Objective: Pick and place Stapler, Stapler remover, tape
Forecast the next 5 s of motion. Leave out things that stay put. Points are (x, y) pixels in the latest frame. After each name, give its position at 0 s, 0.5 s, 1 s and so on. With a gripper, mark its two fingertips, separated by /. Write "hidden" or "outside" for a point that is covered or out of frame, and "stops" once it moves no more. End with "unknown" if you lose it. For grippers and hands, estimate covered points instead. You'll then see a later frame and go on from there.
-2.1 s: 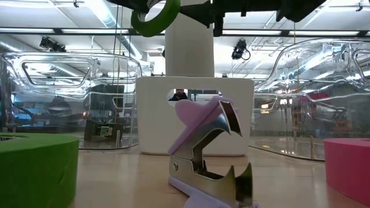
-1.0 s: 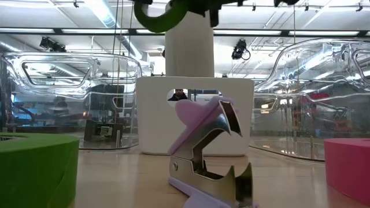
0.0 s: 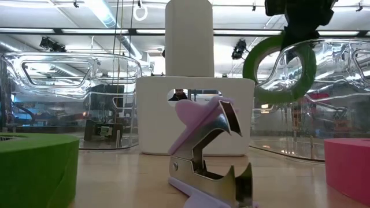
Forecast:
green tape roll: (279, 69) (294, 101) (295, 103) (296, 104) (297, 106) (296, 106) (304, 125) (308, 138) (311, 144) stops
robot's left gripper: outside outside outside outside outside outside outside outside outside (133, 20)/(139, 25) (119, 80)/(125, 81)
robot's right gripper: (281, 57)/(281, 61) (294, 89)/(295, 91) (295, 92)/(295, 94) (292, 99)/(291, 103) (290, 92)/(288, 98) (284, 87)/(282, 97) (296, 75)/(290, 92) (288, 64)/(282, 84) (245, 2)/(239, 35) outside/(207, 23) (208, 7)/(205, 25)

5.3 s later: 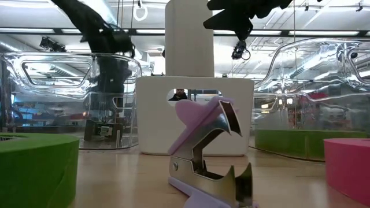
black staple remover: hidden hidden hidden hidden (121, 83) (142, 36) (169, 35) (187, 60) (191, 69) hidden hidden
robot's left gripper: (115, 100)/(121, 100) (115, 122)/(122, 123) (118, 129)/(120, 130) (115, 120)/(116, 120) (121, 82)/(121, 81) (142, 28)/(142, 26) (173, 39)/(172, 37) (188, 65)/(187, 63) (189, 76)/(190, 67) (169, 59)/(172, 54) (153, 81)/(158, 81)
robot's right gripper: (208, 9)/(205, 26) (208, 9)/(205, 26) (208, 9)/(205, 26) (208, 9)/(205, 26) (206, 15)/(204, 30) stops

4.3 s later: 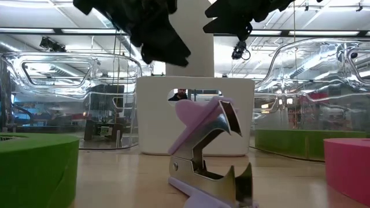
robot's left gripper: (186, 64)/(188, 55) (156, 73)/(161, 72) (149, 87)/(154, 87) (148, 106)/(154, 106) (149, 120)/(156, 119) (149, 123)/(154, 121) (147, 123)/(153, 121) (150, 123)/(155, 120) (149, 122)/(154, 120) stops

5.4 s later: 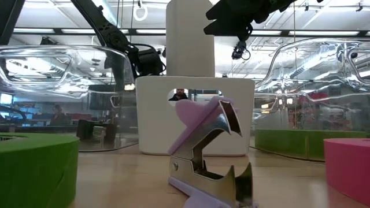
robot's left gripper: (146, 132)/(151, 130) (147, 133)/(152, 130) (153, 126)/(158, 122) (154, 129)/(158, 126) (155, 130)/(160, 128) (158, 129)/(158, 129) (149, 129)/(149, 129) (157, 124)/(157, 124) (164, 121)/(164, 121) (158, 124)/(158, 124) (158, 132)/(158, 132)

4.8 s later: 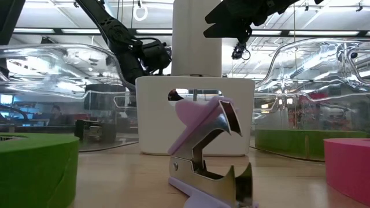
clear plastic bin: (61, 98) (61, 94) (68, 95) (69, 100) (69, 101) (69, 101) (71, 101) (71, 101) (69, 101) stops
robot's left gripper: (158, 128)/(158, 127) (150, 132)/(150, 132) (145, 131)/(145, 131) (141, 127)/(141, 127) (145, 121)/(145, 121) (137, 121)/(138, 121) (139, 120)/(141, 120) (139, 113)/(142, 114) (137, 121)/(141, 124) (143, 124)/(146, 125) (142, 124)/(144, 126)
robot's right gripper: (206, 21)/(205, 35) (206, 22)/(205, 35) (206, 23)/(205, 36) (206, 23)/(205, 36) (206, 23)/(205, 36) (206, 23)/(205, 36) (206, 23)/(205, 36) (202, 34)/(202, 45) stops

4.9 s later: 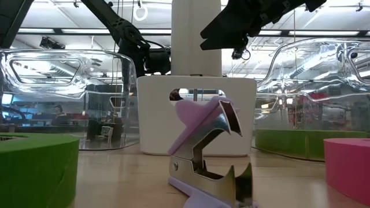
robot's left gripper: (142, 124)/(144, 126) (145, 118)/(147, 118) (148, 118)/(150, 117) (146, 119)/(149, 119) (148, 126)/(151, 125) (149, 126)/(149, 126) (144, 121)/(144, 121) (132, 97)/(132, 97) (124, 47)/(124, 47) (139, 15)/(139, 15) (175, 37)/(175, 37)

